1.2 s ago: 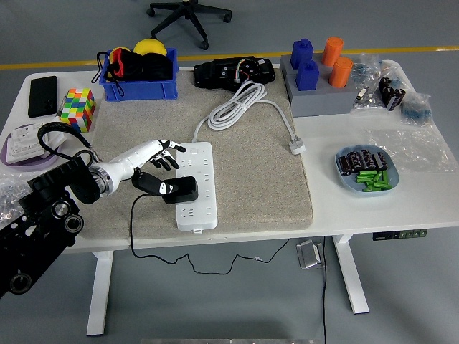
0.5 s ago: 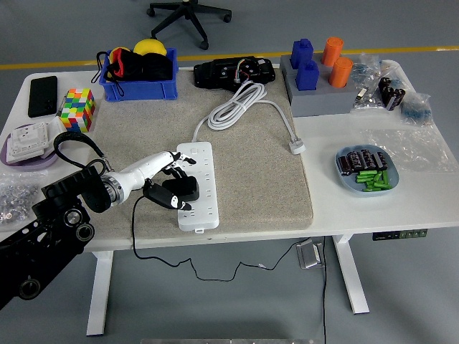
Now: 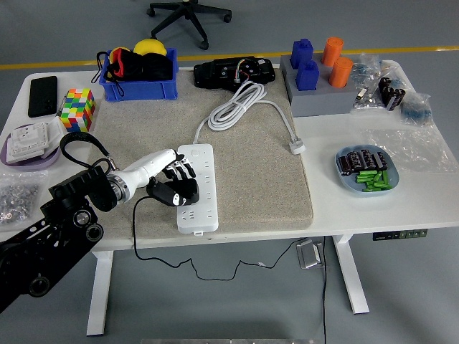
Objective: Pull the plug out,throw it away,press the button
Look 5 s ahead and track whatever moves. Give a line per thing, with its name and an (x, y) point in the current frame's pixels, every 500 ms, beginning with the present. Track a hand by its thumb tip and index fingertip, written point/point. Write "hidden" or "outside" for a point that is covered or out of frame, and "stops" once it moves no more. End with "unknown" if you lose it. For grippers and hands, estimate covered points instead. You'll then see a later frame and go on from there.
black power adapter plug: (181, 192) (182, 186) (170, 171) (141, 172) (141, 177) (141, 183) stops
white and black robot hand: (189, 202)/(194, 176) (191, 193)/(195, 169) (179, 178)/(181, 153) (150, 176)/(151, 154) (152, 173)/(151, 140) (167, 160)/(168, 123) (185, 146)/(194, 133) (187, 148)/(198, 147) (186, 150)/(195, 150) (188, 150)/(197, 149) (161, 133)/(167, 121)
human hand with wristwatch on the right: outside outside outside (94, 9)/(98, 12) (125, 13)/(131, 20) (150, 42)/(168, 49) (178, 107)/(203, 117) (191, 135)/(215, 151) (192, 138)/(215, 152) (193, 138)/(216, 152) (110, 73)/(126, 85)
human hand on the left: outside outside outside outside outside outside outside (11, 22)/(9, 28) (15, 27)/(13, 34) (19, 25)/(17, 32) outside

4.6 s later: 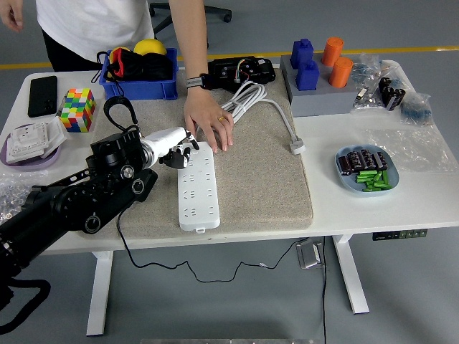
white and black robot hand: (189, 150)/(198, 149) (154, 129)/(159, 115) (120, 116)/(114, 87) (96, 114)/(73, 78) (88, 113)/(62, 79) (87, 113)/(61, 80) (87, 115)/(63, 80) stops
human hand with wristwatch on the right: (193, 138)/(216, 152) (89, 57)/(104, 69) (27, 9)/(37, 19) outside outside outside outside outside outside outside outside

